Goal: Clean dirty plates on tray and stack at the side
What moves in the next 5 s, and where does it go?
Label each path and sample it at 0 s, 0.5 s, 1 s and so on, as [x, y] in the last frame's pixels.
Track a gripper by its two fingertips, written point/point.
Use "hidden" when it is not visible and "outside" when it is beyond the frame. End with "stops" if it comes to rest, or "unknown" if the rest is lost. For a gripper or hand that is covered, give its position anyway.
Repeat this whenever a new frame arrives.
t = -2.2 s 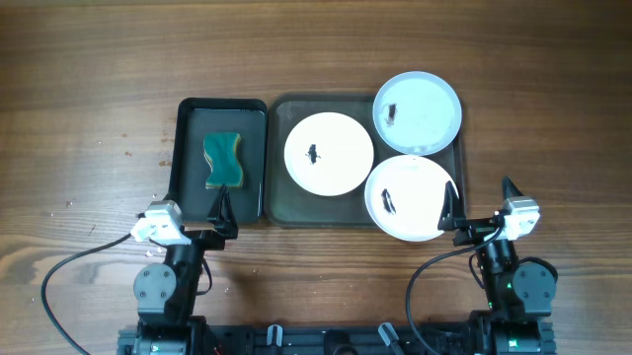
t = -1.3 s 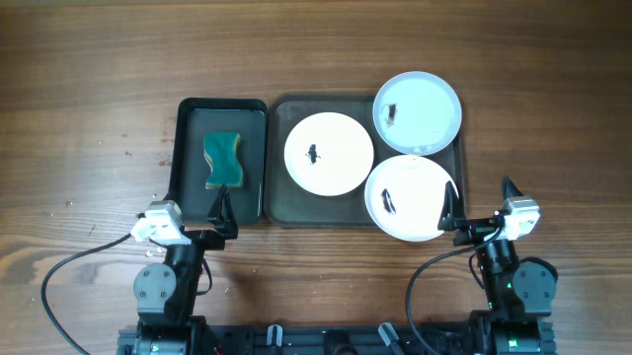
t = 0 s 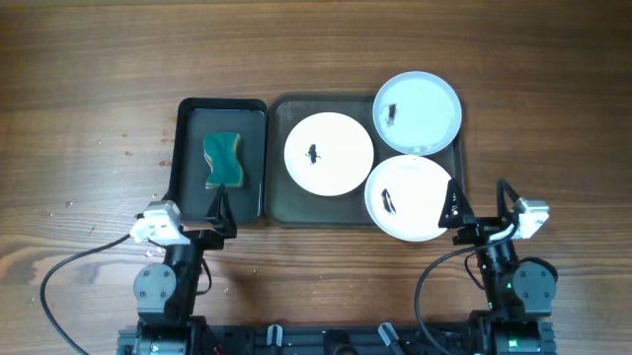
robot's left gripper: [172, 193]/[219, 185] [142, 166]/[201, 159] [166, 135]/[220, 117] [185, 141]/[223, 128] [187, 136]/[219, 126] [187, 136]/[217, 126] [187, 136]/[217, 126] [193, 149]/[222, 141] [199, 161]/[229, 153] [213, 168]/[236, 165] [220, 159]/[220, 159]
robot's right gripper: [452, 180]/[498, 180] [470, 169]/[522, 165] [436, 112]/[479, 121] [372, 129]/[388, 128] [369, 140]/[374, 139] [370, 146]/[375, 145] stops

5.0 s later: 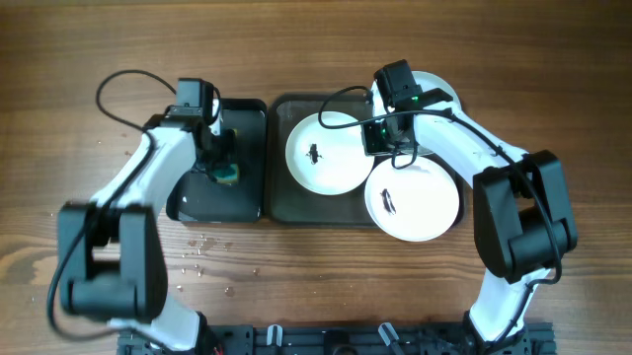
green and yellow sponge: [224, 157] [199, 120] [192, 106] [199, 110] [207, 117] [213, 125] [217, 115] [253, 122] [296, 136] [297, 142] [299, 143]
white plate with blot stain: [330, 154] [330, 154] [330, 154] [327, 148] [325, 142] [322, 150] stops
robot's left gripper: [220, 159]/[220, 159] [191, 109]/[191, 109] [189, 107]/[189, 107] [196, 112]/[196, 112] [201, 119]/[201, 119] [210, 130]/[210, 130] [206, 110]/[206, 110] [277, 117]/[277, 117] [294, 138]/[295, 138] [294, 147]/[294, 147] [296, 147]/[296, 147]

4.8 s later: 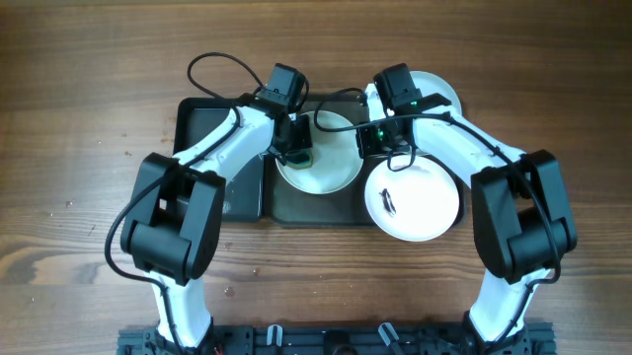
green and yellow sponge: [298, 143] [299, 144] [310, 142] [320, 140] [318, 134] [313, 150] [328, 152] [334, 155] [335, 152] [301, 128] [194, 127]
robot's left gripper: [296, 147]/[296, 147] [299, 148]/[299, 148] [307, 146]/[308, 146] [336, 147]/[336, 147] [313, 134]/[314, 134] [310, 154]/[310, 154] [330, 153]/[330, 153] [343, 152]/[344, 152] [326, 158]/[326, 158] [293, 106]/[293, 106] [177, 128]/[177, 128]

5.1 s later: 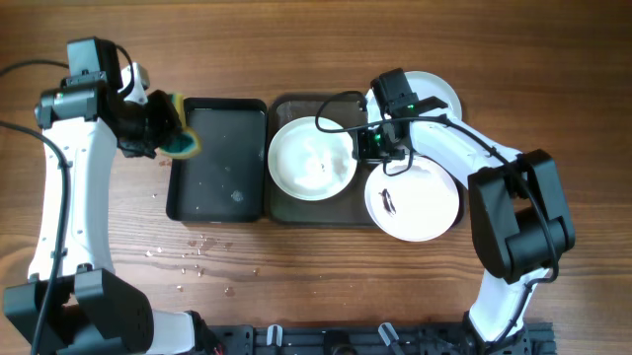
green and yellow sponge: [180, 127] [205, 137] [205, 138] [203, 144] [185, 142] [183, 142] [182, 142] [182, 141] [182, 140] [181, 135] [181, 132]
white plate with blot stain: [312, 159] [317, 155] [323, 128] [274, 107] [221, 98] [206, 79] [217, 72] [259, 89] [388, 96] [503, 122] [520, 149]
robot's left gripper: [178, 132]/[178, 132] [204, 144]/[204, 144] [204, 144]/[204, 144] [199, 148]/[199, 148] [186, 144]/[186, 144] [183, 145]/[183, 145] [183, 145]/[183, 145] [183, 145]/[183, 144] [182, 142]/[183, 141] [183, 138]/[183, 138] [182, 133]/[182, 133]
robot's right gripper: [354, 155]/[360, 155] [358, 155]/[358, 155] [373, 130]/[374, 130] [313, 110]/[313, 110] [264, 77]/[265, 77] [234, 66]/[234, 66] [245, 61]/[245, 60] [278, 85]/[278, 84] [459, 76]/[459, 76] [582, 142]/[582, 142] [553, 160]/[568, 176]

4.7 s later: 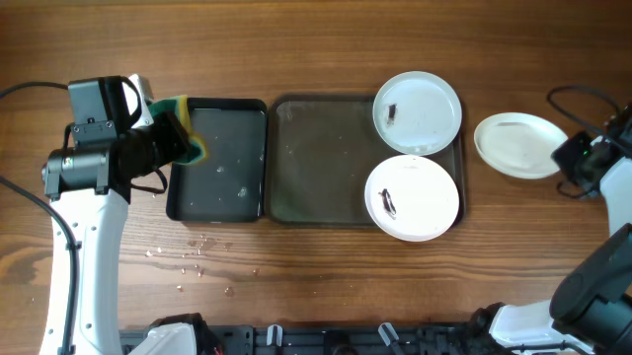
green and yellow sponge: [181, 131] [182, 132] [182, 132] [182, 132] [182, 132] [182, 132] [182, 132] [198, 134] [218, 141] [220, 150] [220, 159]
white plate with streak stain: [412, 198] [412, 198] [412, 198] [412, 198] [412, 198] [403, 197] [387, 196] [359, 171] [346, 171] stops
robot's left gripper: [182, 133]/[182, 133] [182, 134]/[182, 134] [182, 134]/[182, 134] [182, 135]/[182, 135] [182, 135]/[182, 135] [182, 135]/[182, 135] [182, 135]/[182, 135] [187, 135]/[187, 135] [219, 146]/[219, 146] [219, 157]/[219, 157] [206, 162]/[235, 157]
robot's right gripper: [567, 162]/[567, 162] [530, 162]/[548, 180] [478, 146]/[498, 153] [465, 160]/[477, 164] [444, 176]/[456, 181] [453, 199]/[466, 204] [438, 207]/[439, 207] [398, 166]/[399, 166] [387, 166]/[389, 166] [393, 132]/[415, 129] [394, 131]/[417, 128]

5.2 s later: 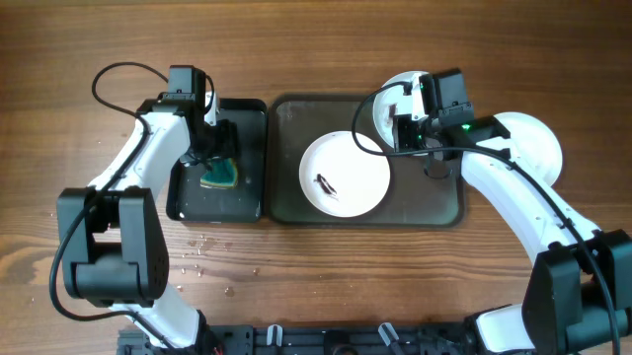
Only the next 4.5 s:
green and yellow sponge: [219, 163] [217, 146] [210, 129] [203, 115] [204, 116] [206, 120] [207, 123] stops
robot's left gripper: [206, 158]/[235, 153] [221, 169]/[221, 169] [198, 114]/[199, 114] [199, 115]/[199, 115] [200, 117]/[200, 117] [200, 120]/[201, 120] [201, 121]/[201, 121] stops
robot's right gripper: [394, 130]/[416, 128] [394, 130]/[416, 128] [382, 131]/[420, 127] [384, 141]/[404, 139] [385, 165]/[392, 165] [384, 163]/[385, 162] [381, 180]/[381, 180] [373, 169]/[385, 174] [380, 161]/[385, 162] [380, 167]/[386, 169]

